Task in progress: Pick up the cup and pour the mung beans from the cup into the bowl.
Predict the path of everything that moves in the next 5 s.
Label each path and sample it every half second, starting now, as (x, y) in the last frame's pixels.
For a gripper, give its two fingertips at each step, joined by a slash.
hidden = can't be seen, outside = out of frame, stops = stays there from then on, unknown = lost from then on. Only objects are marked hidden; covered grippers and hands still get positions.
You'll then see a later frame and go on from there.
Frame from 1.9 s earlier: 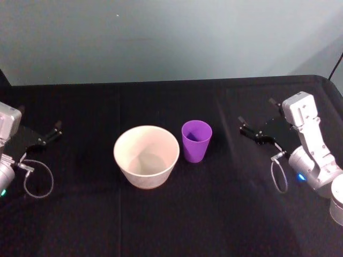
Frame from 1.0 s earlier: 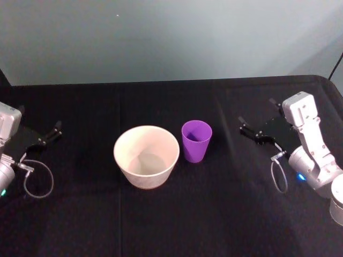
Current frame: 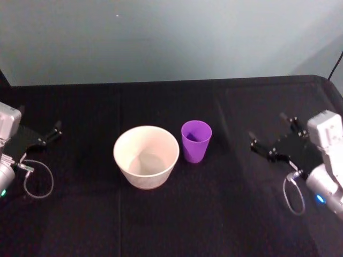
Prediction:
purple plastic cup: (196, 140) (196, 140) (196, 140) (196, 140) (194, 139) (194, 139) (193, 139) (194, 137) (207, 126) (227, 109) (236, 98)
robot's right gripper: (251, 139)/(279, 121) (219, 161)/(244, 140) (200, 164)/(223, 143) (188, 154)/(211, 134) (183, 148)/(206, 129) (183, 148)/(206, 129) (184, 146)/(204, 130) (185, 145)/(202, 131) (202, 129)/(219, 116) (226, 110)/(243, 97) (231, 100)/(248, 87)

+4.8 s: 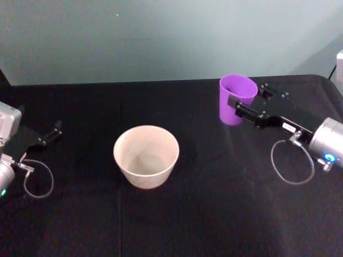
purple plastic cup: (236, 99) (237, 98) (237, 97) (237, 97) (237, 97) (237, 97) (237, 97) (237, 97) (235, 95) (228, 91) (219, 93)
robot's right gripper: (231, 101)/(248, 88) (231, 100)/(248, 87) (231, 101)/(248, 87) (231, 101)/(248, 87) (231, 101)/(248, 87) (231, 101)/(248, 87) (231, 101)/(248, 87) (231, 101)/(248, 87) (231, 100)/(248, 86) (209, 92)/(226, 79) (191, 106)/(206, 87)

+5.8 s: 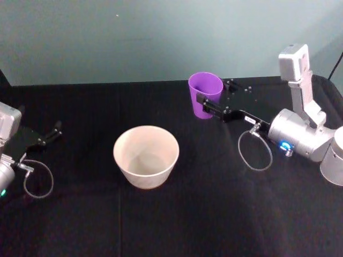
purple plastic cup: (205, 94) (199, 101) (188, 106) (183, 109) (180, 110) (178, 111) (177, 112) (177, 111) (177, 111) (174, 111) (174, 110)
green mung beans: hidden hidden (191, 109) (187, 111) (181, 115) (176, 118) (170, 126) (162, 141) (152, 155) (147, 162) (146, 163)
robot's right gripper: (199, 98)/(216, 84) (192, 110)/(207, 92) (183, 119)/(195, 95) (177, 124)/(186, 100) (173, 130)/(177, 106) (174, 129)/(174, 108) (174, 128)/(171, 109) (176, 128)/(171, 110) (176, 126)/(170, 111) (174, 127)/(164, 116) (174, 126)/(164, 116)

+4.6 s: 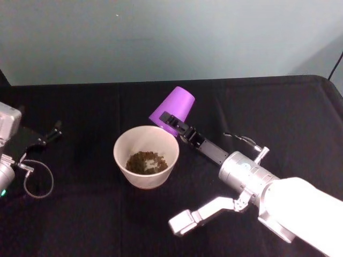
purple plastic cup: (173, 111) (174, 110) (188, 102) (203, 95) (210, 96) (209, 106) (207, 118) (206, 126) (208, 127) (212, 127) (212, 136)
robot's right gripper: (173, 127)/(164, 117) (174, 126)/(165, 116) (187, 116)/(185, 98) (200, 107)/(208, 84) (208, 108)/(223, 87) (203, 119)/(217, 99) (202, 127)/(216, 109) (202, 134)/(215, 119) (202, 133)/(215, 118) (209, 134)/(221, 118) (209, 144)/(222, 128)

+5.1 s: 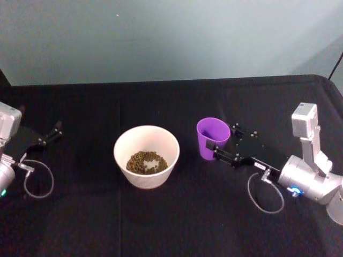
robot's right gripper: (207, 145)/(221, 129) (202, 148)/(216, 132) (203, 149)/(216, 134) (202, 150)/(217, 133) (201, 153)/(219, 131) (203, 148)/(223, 127) (217, 129)/(239, 111) (248, 123)/(277, 109) (269, 116)/(301, 107) stops

